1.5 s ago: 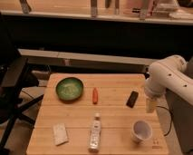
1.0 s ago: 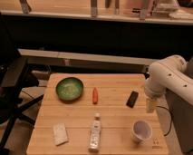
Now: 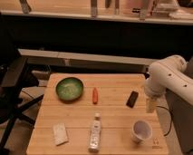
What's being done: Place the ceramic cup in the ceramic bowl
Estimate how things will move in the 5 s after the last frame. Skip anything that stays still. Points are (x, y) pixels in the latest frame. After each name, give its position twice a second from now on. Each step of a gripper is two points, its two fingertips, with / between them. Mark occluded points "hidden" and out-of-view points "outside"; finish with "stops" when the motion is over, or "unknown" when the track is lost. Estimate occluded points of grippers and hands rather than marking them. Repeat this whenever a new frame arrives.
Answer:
robot's right gripper: (148, 113)/(142, 91) (148, 113)/(142, 91) (148, 119)/(142, 97) (148, 123)/(140, 100) (147, 126)/(139, 103) (149, 129)/(140, 106) (149, 131)/(140, 107) (148, 131)/(139, 108) (148, 132)/(139, 109) (148, 134)/(139, 110) (148, 135)/(138, 112)

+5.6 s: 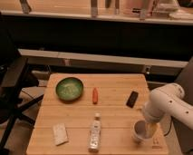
white ceramic cup: (142, 131) (144, 131) (144, 132) (144, 132) (145, 132) (145, 132) (145, 132) stops

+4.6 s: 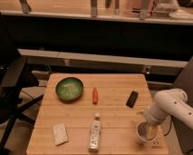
white ceramic cup: (147, 133) (147, 133) (147, 133) (148, 133) (148, 133) (149, 134) (149, 134) (149, 135) stops
robot's right gripper: (147, 140)/(138, 117) (147, 140)/(138, 117) (148, 140)/(138, 117) (148, 141)/(138, 118) (148, 141)/(139, 118) (149, 141)/(139, 119) (149, 142)/(139, 119) (149, 142)/(139, 119) stops

